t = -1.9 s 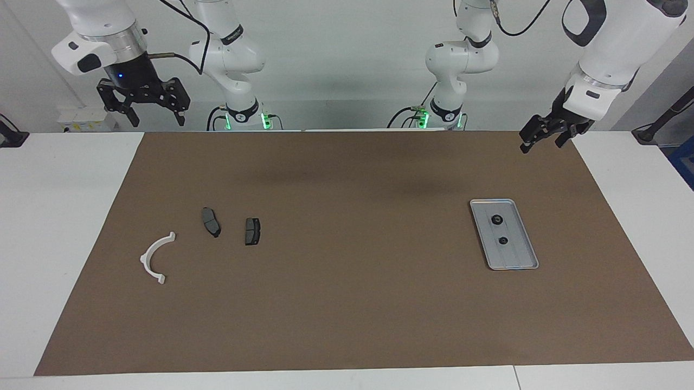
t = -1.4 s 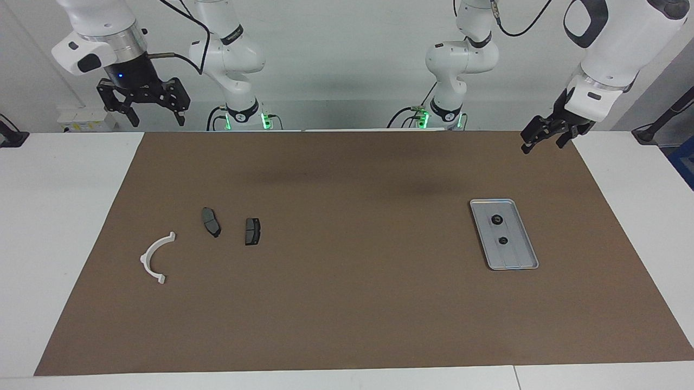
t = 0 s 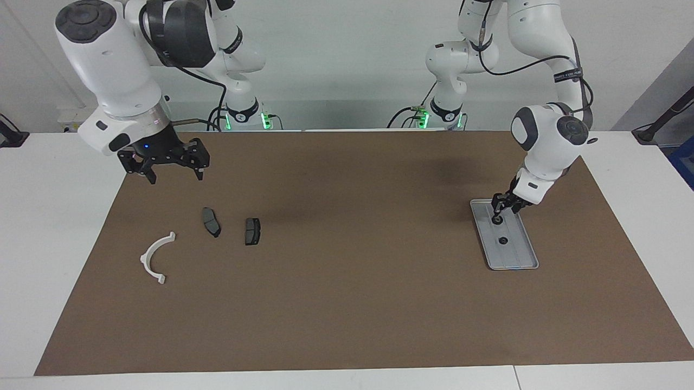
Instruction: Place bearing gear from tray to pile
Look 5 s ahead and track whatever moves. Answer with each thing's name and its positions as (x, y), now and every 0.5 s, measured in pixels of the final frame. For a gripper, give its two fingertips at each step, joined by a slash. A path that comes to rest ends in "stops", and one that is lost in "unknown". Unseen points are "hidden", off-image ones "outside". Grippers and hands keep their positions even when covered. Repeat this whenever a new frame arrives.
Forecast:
larger black bearing gear: (497, 219) (497, 219) (497, 219) (495, 219) (480, 222) (431, 228) (412, 231) (393, 235) (379, 237) stops
robot's left gripper: (497, 215)/(514, 212) (493, 221)/(509, 218) (493, 222)/(506, 219) (493, 221)/(503, 220) (480, 227)/(489, 224) (419, 236)/(427, 230) (378, 242)/(386, 236) (377, 243)/(385, 237) (376, 243)/(384, 237) (379, 246)/(399, 229) (461, 226)/(485, 215)
robot's right gripper: (155, 180)/(199, 177) (159, 190)/(202, 186) (173, 204)/(215, 198) (179, 209)/(221, 204) (181, 213)/(223, 207) (182, 214)/(223, 208) (183, 216)/(224, 210) (189, 222)/(229, 216) (197, 227)/(236, 221) (210, 236)/(249, 232) (251, 239)/(288, 240)

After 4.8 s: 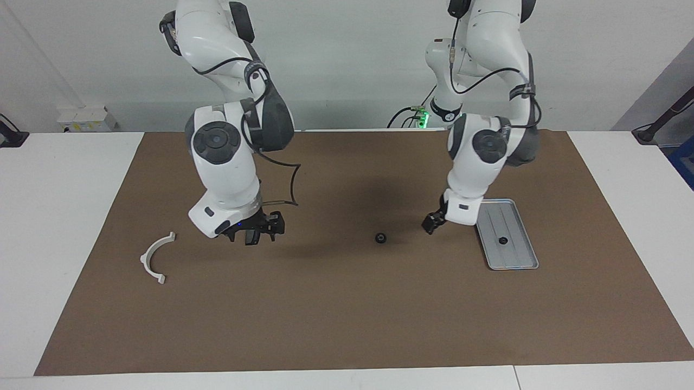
larger black bearing gear: (381, 237) (381, 237) (381, 237) (381, 237) (381, 237) (381, 237) (381, 237) (381, 237) (382, 237) (381, 239) (342, 261)
smaller black bearing gear: (503, 241) (503, 241) (503, 241) (503, 241) (503, 241) (503, 240) (504, 234) (510, 221) (509, 221) (504, 222) (475, 223)
robot's left gripper: (430, 233)/(453, 219) (496, 225)/(517, 219) (500, 240)/(516, 236) (502, 242)/(516, 239) (498, 242)/(511, 239) (500, 242)/(507, 240) (504, 235)/(510, 233) (510, 222)/(516, 220) (510, 222)/(516, 220) (504, 223)/(510, 221) (486, 224)/(492, 221)
robot's right gripper: (234, 238)/(271, 238) (289, 238)/(323, 242) (338, 230)/(369, 235) (356, 231)/(386, 238) (362, 232)/(391, 240) (364, 233)/(392, 240) (366, 234)/(391, 242) (369, 236)/(390, 242) (376, 240)/(387, 243) (374, 242)/(384, 245) (335, 264)/(347, 266)

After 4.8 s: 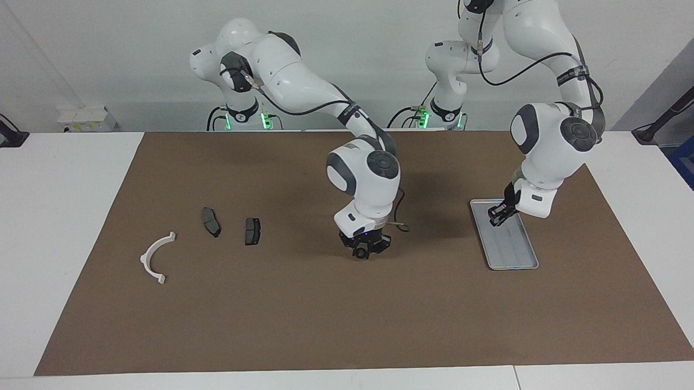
larger black bearing gear: (361, 252) (300, 278) (271, 293) (260, 303) (250, 306) (257, 294) (241, 284) (192, 288) (183, 303) (181, 303) (193, 280)
smaller black bearing gear: (494, 222) (433, 225) (381, 242) (379, 247) stops
robot's left gripper: (495, 224)/(501, 221) (439, 228)/(444, 224) (383, 246)/(389, 242) (382, 252)/(388, 248) (380, 257)/(396, 245) (403, 271)/(423, 252) stops
robot's right gripper: (354, 255)/(365, 257) (294, 281)/(307, 282) (265, 296)/(278, 296) (253, 306)/(265, 306) (244, 309)/(257, 308) (245, 303)/(257, 302) (247, 283)/(260, 284) (184, 290)/(198, 289) (176, 308)/(190, 306) (173, 306)/(186, 305) (187, 284)/(201, 282)

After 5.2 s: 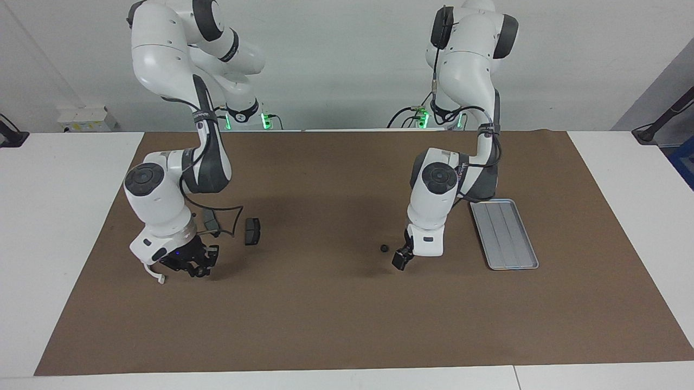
larger black bearing gear: (198, 271) (210, 270) (212, 274) stops
robot's left gripper: (402, 269)/(422, 250) (402, 268)/(422, 249) (402, 268)/(422, 249) (402, 268)/(422, 249) (403, 269)/(422, 250) (405, 269)/(424, 250) (405, 269)/(424, 250) (416, 267)/(434, 246) (470, 248)/(491, 229) (509, 207)/(533, 192) (518, 176)/(546, 164)
robot's right gripper: (193, 275)/(206, 273) (205, 273)/(217, 272) (206, 278)/(219, 276) (204, 282)/(216, 280) (204, 283)/(216, 281) (204, 283)/(216, 281) (187, 279)/(220, 276) (180, 253)/(217, 249) (197, 232)/(236, 231) (270, 222)/(305, 226) (324, 220)/(356, 223)

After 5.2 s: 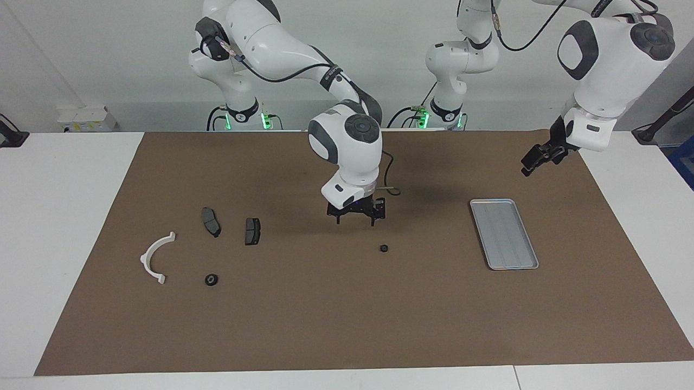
smaller black bearing gear: (384, 248) (384, 248) (384, 248) (384, 248) (384, 248) (384, 248) (378, 250) (368, 254) (358, 258) (317, 270) (281, 269)
robot's right gripper: (339, 222)/(370, 224) (356, 232)/(386, 234) (365, 240)/(394, 242) (367, 244)/(394, 246) (370, 249)/(396, 251) (374, 249)/(395, 251) (380, 250)/(391, 251) (382, 250)/(390, 251) (357, 258)/(365, 258) (312, 270)/(321, 270) (269, 283)/(278, 282)

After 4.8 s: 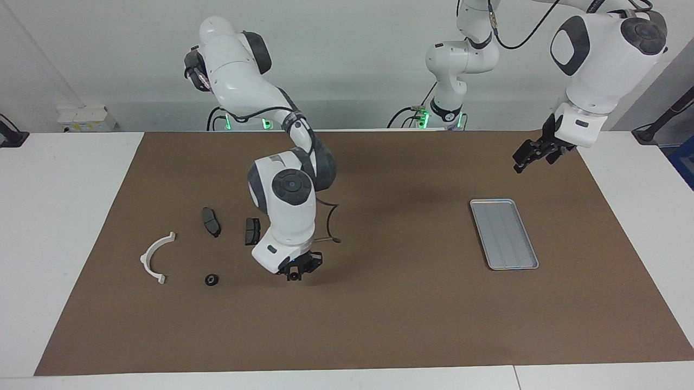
smaller black bearing gear: (294, 276) (265, 259) (249, 242) (237, 258) (239, 275) stops
robot's right gripper: (289, 278)/(298, 278) (258, 262)/(268, 262) (244, 242)/(254, 242) (226, 258)/(236, 257) (235, 276)/(244, 275) (237, 280)/(246, 279) (238, 280)/(246, 279) (228, 277)/(248, 275) (192, 237)/(230, 235) (171, 174)/(213, 173) (154, 158)/(196, 158)

